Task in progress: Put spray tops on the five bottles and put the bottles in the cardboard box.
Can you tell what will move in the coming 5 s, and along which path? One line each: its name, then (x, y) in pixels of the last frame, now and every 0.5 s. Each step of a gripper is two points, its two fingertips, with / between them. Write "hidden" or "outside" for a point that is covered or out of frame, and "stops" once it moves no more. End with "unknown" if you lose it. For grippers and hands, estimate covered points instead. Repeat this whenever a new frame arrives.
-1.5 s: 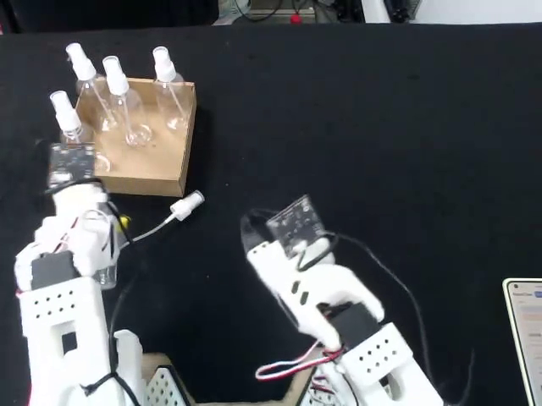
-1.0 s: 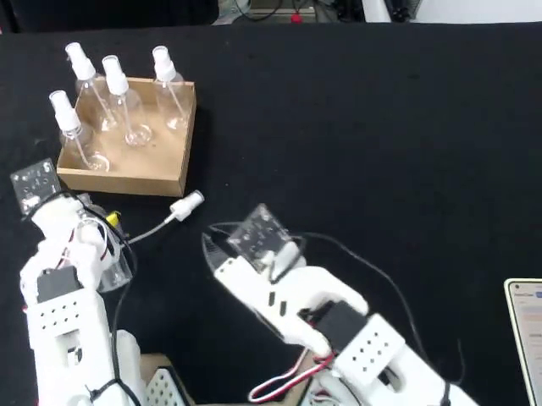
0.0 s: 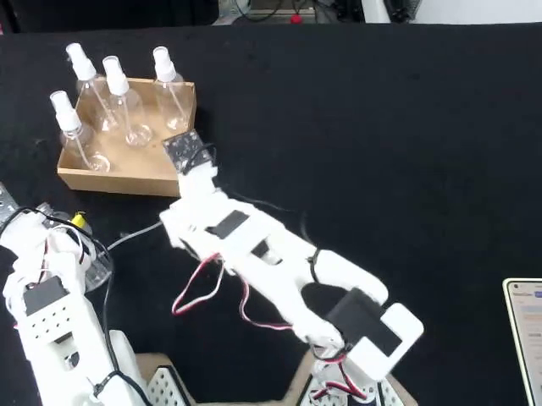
white spray top with tube: (177, 212) (177, 212) (177, 211) (178, 214) (245, 214) (298, 222) (276, 201) (270, 193) stops
right gripper: (180, 221)/(196, 197) (182, 218)/(193, 199) (185, 215)/(191, 200) (187, 216)/(192, 203) (252, 215)/(257, 203) (305, 221)/(307, 208) (283, 199)/(290, 191) (274, 182)/(286, 189) (274, 180)/(286, 187) stops

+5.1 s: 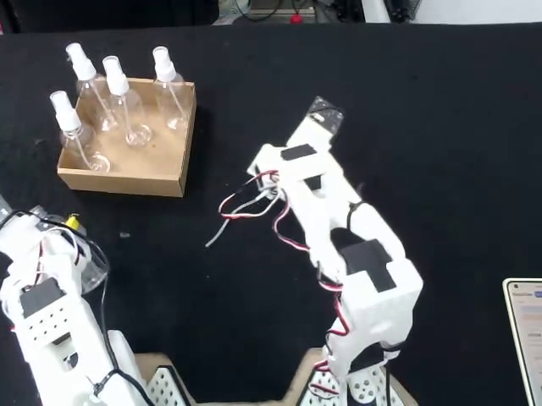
clear plastic bottle: (73, 248) (104, 229) (135, 211) (168, 198) (205, 208) (213, 211) (213, 211) (213, 211) (223, 205) (235, 207) (251, 222)
white spray top with tube: (271, 189) (286, 141) (301, 94) (306, 56) (271, 56) (241, 62) (226, 69) (211, 76) (279, 79) (319, 82) (318, 85)
left gripper: (42, 237)/(75, 215) (73, 215)/(112, 199) (105, 193)/(149, 184) (141, 177)/(188, 175) (185, 182)/(229, 187) (194, 184)/(238, 192) (194, 184)/(238, 192) (194, 184)/(238, 192) (206, 173)/(251, 186) (220, 171)/(265, 189) (240, 184)/(282, 208)
right gripper: (274, 177)/(287, 184) (285, 125)/(304, 129) (295, 73)/(320, 74) (296, 31)/(327, 29) (259, 34)/(294, 30) (227, 44)/(261, 37) (210, 51)/(242, 42) (193, 58)/(223, 47) (264, 59)/(299, 52) (306, 61)/(347, 58) (307, 62)/(349, 63)

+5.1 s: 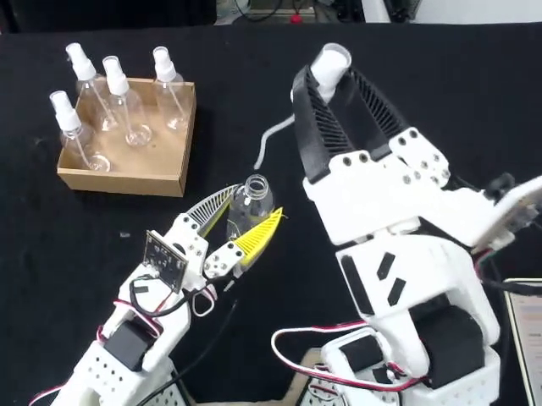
white spray top with tube: (318, 90) (311, 95) (305, 99) (305, 96) (303, 99) (286, 129) (271, 158) (265, 182) (259, 183) (255, 181) (255, 181)
right gripper: (306, 67)/(348, 67) (301, 72)/(340, 71) (296, 77)/(332, 76) (296, 74)/(332, 72) (293, 77)/(329, 75) (273, 110)/(306, 104) (258, 142)/(287, 135) (253, 170)/(281, 160) (249, 181)/(281, 160) (256, 173)/(276, 157) (275, 149)/(283, 145)

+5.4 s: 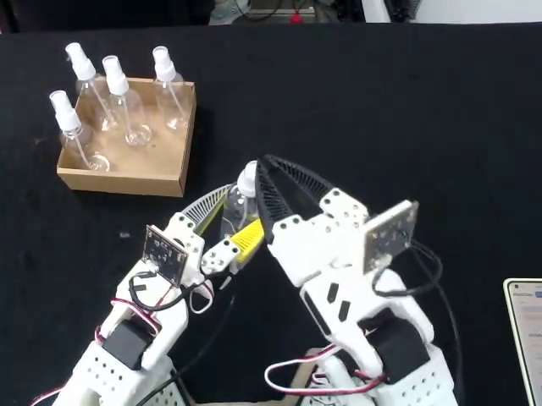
clear plastic bottle: (244, 221) (244, 221) (240, 217) (212, 202) (161, 177) (153, 166) (160, 161) (154, 146) (153, 132) (154, 122) (158, 124)
white spray top with tube: (252, 182) (251, 181) (245, 178) (212, 164) (152, 140) (142, 131) (153, 122) (144, 107) (141, 93) (142, 84) (148, 90)
left gripper: (235, 184)/(275, 207) (235, 184)/(275, 207) (229, 181)/(271, 203) (197, 172)/(242, 186) (140, 154)/(187, 156) (131, 144)/(177, 144) (141, 142)/(182, 142) (132, 124)/(176, 122) (129, 110)/(175, 107) (131, 100)/(176, 97) (137, 101)/(178, 99)
right gripper: (259, 159)/(267, 155) (241, 140)/(249, 136) (279, 135)/(287, 131) (296, 147)/(304, 144) (283, 176)/(291, 174) (281, 179)/(289, 176) (275, 181)/(283, 179) (274, 184)/(281, 181) stops

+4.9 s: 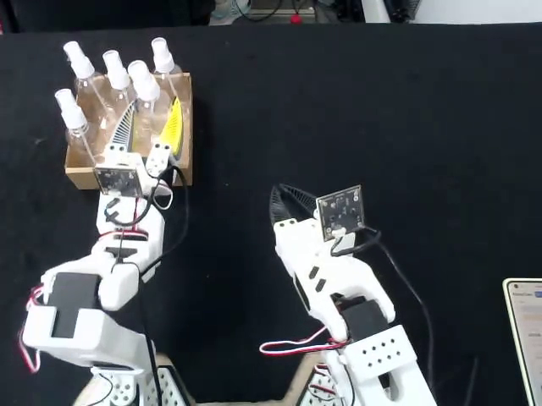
clear plastic bottle: (158, 123) (161, 130) (164, 139) (167, 139) (167, 140) (169, 144) (171, 146) (174, 148) (174, 151) (171, 152) (168, 152)
white spray top with tube: (147, 88) (153, 97) (158, 107) (160, 107) (161, 110) (162, 114) (167, 118) (172, 124) (173, 129) (166, 130) (160, 130)
left gripper: (135, 99)/(178, 97) (141, 110)/(181, 108) (146, 121)/(185, 119) (148, 122)/(188, 120) (149, 124)/(188, 123) (151, 129)/(190, 129) (152, 131)/(196, 132) (153, 134)/(205, 138) (152, 140)/(210, 148) (147, 140)/(206, 147) (143, 139)/(202, 145)

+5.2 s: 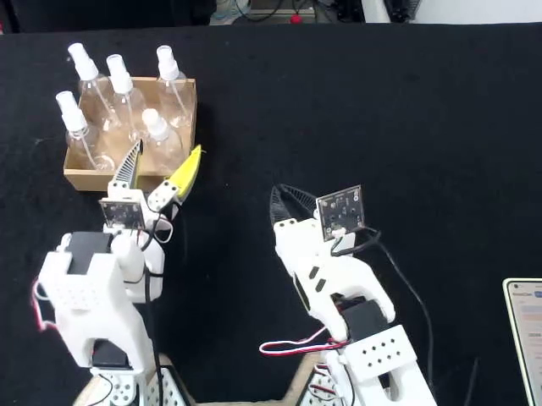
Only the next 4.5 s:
left gripper: (141, 139)/(200, 145) (121, 145)/(162, 146) (92, 141)/(113, 139) (50, 141)/(57, 140) (64, 144)/(74, 142) (107, 174)/(116, 173) (122, 207)/(130, 207) (124, 222)/(131, 223) (126, 238)/(133, 239) (126, 238)/(133, 239)
right gripper: (274, 187)/(280, 184) (274, 187)/(280, 184) (274, 187)/(280, 184) (274, 187)/(280, 184) (274, 187)/(280, 184) (285, 183)/(292, 181) (303, 194)/(310, 192) (321, 216)/(327, 214) (338, 239)/(345, 237) (338, 268)/(345, 266)

